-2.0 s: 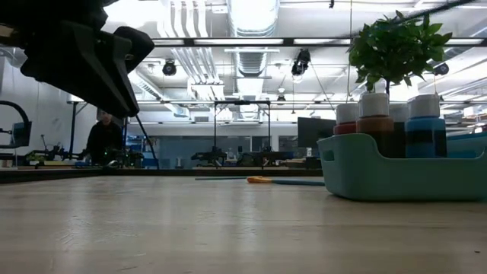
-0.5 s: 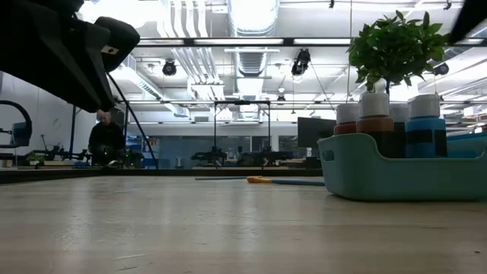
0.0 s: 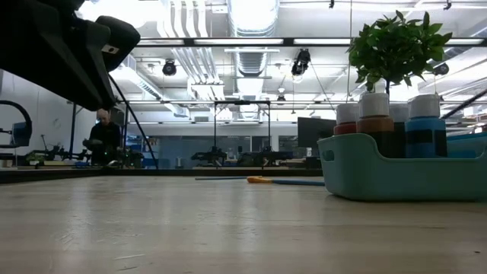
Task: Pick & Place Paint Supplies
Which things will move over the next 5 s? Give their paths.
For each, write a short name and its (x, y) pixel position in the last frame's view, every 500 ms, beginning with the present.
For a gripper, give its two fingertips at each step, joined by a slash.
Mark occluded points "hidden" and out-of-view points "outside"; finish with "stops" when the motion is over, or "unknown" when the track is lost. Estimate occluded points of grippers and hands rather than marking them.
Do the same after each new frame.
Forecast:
robot's left gripper: (112, 108)/(99, 108) (111, 107)/(97, 108) (107, 107)/(93, 107) (105, 106)/(90, 106) (118, 99)/(106, 100) outside outside outside (134, 5)/(135, 6) (131, 17)/(133, 19) (131, 18)/(132, 20)
robot's right gripper: outside outside outside outside outside outside (250, 54)/(255, 59) (258, 103)/(260, 109) (243, 128)/(251, 134) (249, 158)/(259, 156) (247, 165)/(257, 165)

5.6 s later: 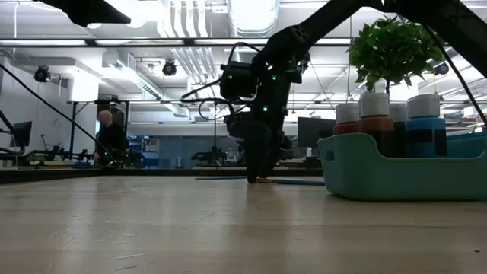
wide blue paintbrush with orange bristles: (297, 182) (287, 159) (283, 132) (381, 90) (451, 100) (478, 118) (479, 114) hidden hidden hidden hidden
robot's right gripper: (250, 180)/(261, 179) (252, 190)/(253, 190) (240, 118)/(240, 118) (308, 64)/(308, 64) (395, 107)/(395, 107) (415, 120)/(415, 120) (419, 118)/(424, 118) (332, 67)/(339, 70) (264, 117)/(271, 121) (262, 148)/(265, 150) (267, 161)/(265, 163)

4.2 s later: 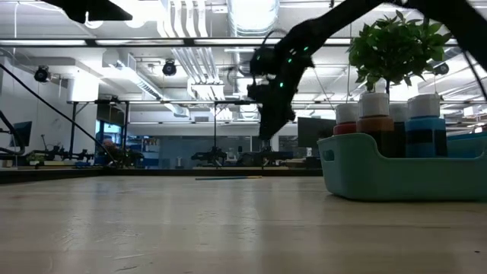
thin blue paintbrush: (229, 178) (229, 178) (229, 178) (229, 178) (229, 178) (227, 178) (229, 178) (238, 149) (274, 109) (354, 96) (438, 101)
robot's left gripper: (133, 16)/(134, 17) (132, 23)/(133, 24) (132, 26)/(132, 28) (132, 26)/(132, 28) (132, 26)/(132, 27) (132, 26)/(132, 27) (132, 26)/(132, 27) (132, 26)/(132, 27) (132, 26)/(132, 27) (132, 23)/(133, 24) (134, 14)/(135, 15)
robot's right gripper: (261, 137)/(266, 138) (265, 157)/(266, 158) (264, 164)/(261, 165) (263, 168)/(259, 168) (263, 175)/(259, 175) (262, 176)/(257, 176) (261, 178)/(260, 178) (263, 148)/(263, 148) (309, 107)/(309, 107) (396, 92)/(396, 92) outside

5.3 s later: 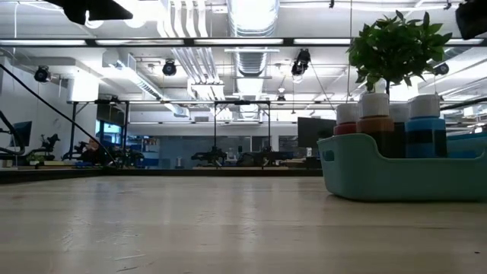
thin blue paintbrush: (482, 100) (484, 122) hidden hidden hidden hidden hidden hidden hidden hidden hidden
robot's left gripper: (134, 14)/(135, 15) (135, 11)/(136, 12) (136, 8)/(136, 9) (142, 16)/(142, 16) (136, 77)/(133, 73) (119, 78)/(118, 78) (109, 77)/(108, 77) (106, 73)/(106, 73) (118, 83)/(118, 83) (112, 81)/(112, 81) (113, 64)/(113, 63)
robot's right gripper: outside outside outside (448, 22)/(447, 39) outside outside outside outside outside outside outside

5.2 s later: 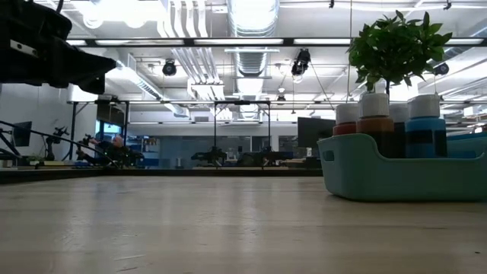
robot's right gripper: outside outside outside outside (429, 22)/(397, 32) outside/(414, 13) outside/(413, 16) stops

